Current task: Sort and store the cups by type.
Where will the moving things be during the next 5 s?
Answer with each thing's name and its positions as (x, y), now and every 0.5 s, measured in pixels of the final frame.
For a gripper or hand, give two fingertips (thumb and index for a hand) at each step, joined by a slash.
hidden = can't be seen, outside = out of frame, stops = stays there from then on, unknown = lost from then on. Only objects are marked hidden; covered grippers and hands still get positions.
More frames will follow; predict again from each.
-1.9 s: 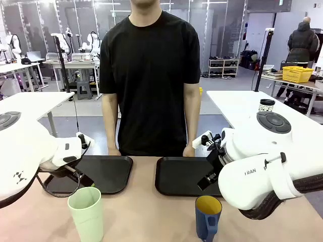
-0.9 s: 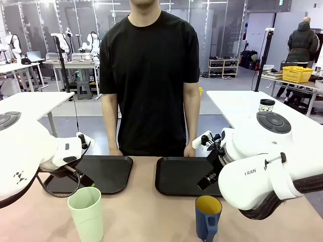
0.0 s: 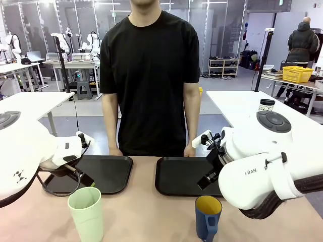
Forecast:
hand on the left: (122, 159)/(117, 165) (122, 159)/(117, 165) (122, 159)/(117, 165) (122, 159)/(117, 165) (122, 159)/(117, 165) (122, 159)/(117, 165) (122, 159)/(117, 165) (123, 155)/(116, 163) (118, 141)/(104, 157) (116, 136)/(100, 155) (117, 138)/(101, 156)
hand on the right: (184, 158)/(188, 165) (184, 158)/(188, 165) (184, 158)/(188, 165) (184, 158)/(188, 165) (183, 158)/(187, 165) (183, 158)/(187, 165) (183, 158)/(187, 165) (183, 158)/(187, 164) (181, 156)/(185, 161) (179, 153)/(181, 157) (178, 152)/(179, 156)
robot's left gripper: (91, 185)/(75, 175) (95, 158)/(77, 150) (97, 149)/(78, 141) (96, 150)/(78, 141) (80, 156)/(62, 151) (72, 156)/(55, 153) stops
robot's right gripper: (219, 173)/(202, 186) (216, 146)/(195, 158) (214, 142)/(190, 153) (214, 141)/(190, 152) (232, 142)/(210, 149) (240, 152)/(221, 157) stops

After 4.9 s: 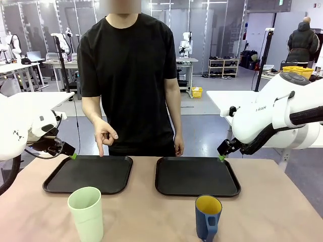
hand on the left: (117, 138)/(101, 156) (118, 139)/(101, 156) (120, 138)/(101, 154) (121, 137)/(103, 153) (122, 138)/(104, 153) (122, 137)/(104, 153) (122, 137)/(104, 152) stops
hand on the right: (177, 151)/(177, 155) (182, 156)/(184, 161) (185, 158)/(188, 164) stops
robot's left gripper: (74, 157)/(57, 154) (71, 157)/(54, 151) (53, 154)/(50, 139) (47, 155)/(52, 137) (47, 155)/(53, 137) (47, 156)/(53, 138) (40, 179)/(46, 158) (40, 195)/(52, 173) (39, 210)/(56, 188) (38, 221)/(57, 197) (48, 224)/(64, 198)

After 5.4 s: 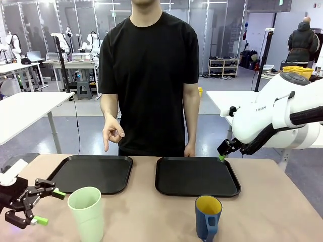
robot's left gripper: (48, 222)/(64, 197) (52, 217)/(66, 194) (51, 218)/(66, 195) (60, 220)/(75, 199) (66, 222)/(82, 202) (68, 212)/(86, 192) (70, 215)/(89, 196) (70, 223)/(91, 204) (75, 222)/(96, 203) (75, 231)/(98, 212) (79, 235)/(103, 215)

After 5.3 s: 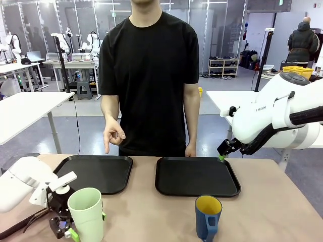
light green cup: (87, 215) (87, 216) (86, 216) (78, 205) (67, 191) (60, 182) (61, 184) (61, 184) (61, 184) (61, 184) (64, 181)
hand on the left: (124, 138)/(107, 153) (124, 136)/(109, 150) (124, 134)/(110, 147) (121, 145)/(113, 153) (119, 154)/(115, 159) (119, 155)/(116, 161) (120, 155)/(116, 162) (119, 155)/(116, 162) (118, 155)/(114, 161) (114, 154)/(110, 160) (111, 153)/(107, 159)
hand on the right: (186, 157)/(189, 162) (186, 157)/(189, 162) (185, 157)/(188, 162) (184, 157)/(188, 162) (184, 157)/(187, 162) (184, 156)/(187, 161) (183, 156)/(187, 160) (179, 150)/(183, 154) (167, 125)/(172, 132) (169, 127)/(178, 144) (165, 127)/(176, 143)
robot's left gripper: (80, 238)/(104, 217) (82, 239)/(104, 220) (88, 237)/(102, 225) (80, 226)/(98, 208) (67, 205)/(82, 188) (63, 199)/(76, 182) (63, 202)/(77, 185) stops

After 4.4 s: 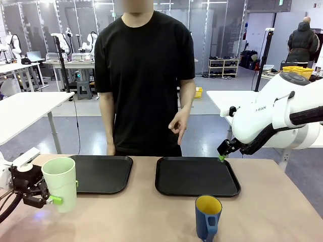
light green cup: (61, 184) (61, 184) (76, 173) (99, 160) (102, 160) (121, 152) (151, 146) (169, 141) (176, 142) (176, 143) (180, 147)
hand on the left: (115, 154)/(111, 161) (111, 153)/(107, 159) (113, 155)/(110, 161) (118, 155)/(116, 162) stops
robot's left gripper: (63, 201)/(77, 185) (63, 202)/(77, 185) (79, 190)/(91, 175) (102, 175)/(112, 161) (100, 176)/(111, 162) (124, 166)/(132, 152) (156, 159)/(161, 146) (175, 152)/(178, 140) (181, 153)/(184, 141) (181, 154)/(184, 142) (185, 157)/(186, 146)

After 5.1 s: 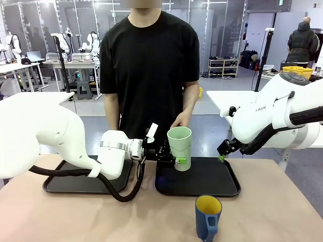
light green cup: (180, 148) (182, 153) (182, 159) (183, 160) stops
hand on the right: (171, 129)/(181, 145) (173, 128)/(182, 144) (173, 129)/(182, 144) (175, 134)/(183, 147) (178, 140)/(185, 150) (181, 145)/(186, 152) (182, 149)/(187, 156) (184, 153)/(188, 159) (185, 154)/(188, 161) stops
robot's left gripper: (185, 158)/(186, 146) (186, 163)/(187, 152) (186, 168)/(187, 157) (186, 171)/(188, 161) (185, 172)/(187, 160) (183, 172)/(186, 160) (179, 172)/(181, 161) (172, 171)/(174, 161) (160, 170)/(161, 159) stops

